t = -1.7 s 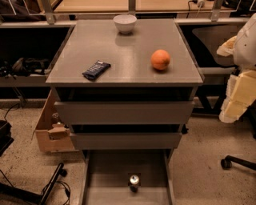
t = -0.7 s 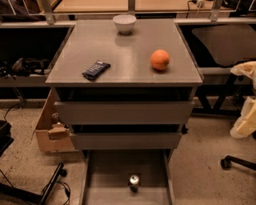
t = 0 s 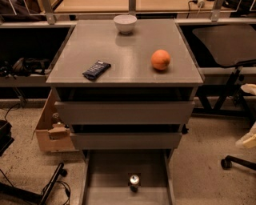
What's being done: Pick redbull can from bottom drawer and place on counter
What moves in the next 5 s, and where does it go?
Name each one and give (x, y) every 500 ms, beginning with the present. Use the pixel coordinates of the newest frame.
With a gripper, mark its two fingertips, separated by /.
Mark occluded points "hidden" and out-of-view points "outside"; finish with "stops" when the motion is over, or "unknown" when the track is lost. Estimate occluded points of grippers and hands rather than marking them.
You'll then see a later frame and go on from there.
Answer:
robot gripper: (242, 87)/(238, 144) (241, 94)/(238, 149) (231, 104)/(226, 156) (215, 116)/(208, 165) (199, 126)/(190, 171) (183, 136)/(173, 176) (166, 145)/(156, 181) (164, 146)/(153, 181) (158, 149)/(148, 184) (152, 154)/(142, 188) (145, 158)/(137, 192)

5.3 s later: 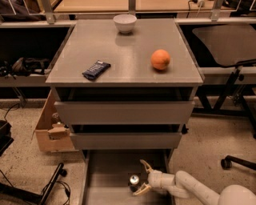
redbull can: (134, 183) (134, 183) (134, 183) (136, 181) (140, 177) (144, 174) (151, 157) (160, 121) (169, 79) (163, 60) (156, 41)
robot gripper: (141, 161)/(134, 194) (136, 163)/(131, 195) (132, 169)/(128, 190) (130, 172)/(128, 185) (133, 169)/(132, 180) (136, 166)/(136, 176) (141, 149)/(142, 159) (148, 112)/(148, 122) (156, 69)/(156, 79) (150, 49)/(150, 59) (145, 30)/(144, 38)

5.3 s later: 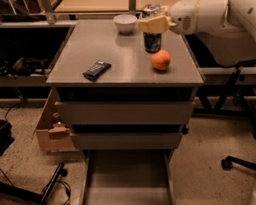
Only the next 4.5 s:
redbull can: (152, 29) (130, 20) (118, 14) (114, 15) (110, 21) (106, 27) (105, 29) (105, 29) (105, 32) (105, 34)
robot gripper: (141, 17)/(140, 25) (121, 10)/(119, 15) (110, 5)/(108, 8) (105, 5)/(103, 8) (101, 13)/(99, 15) (98, 19)/(96, 21) (96, 20)/(94, 23) (96, 20)/(94, 23) (97, 19)/(90, 26) (98, 19)/(86, 28)

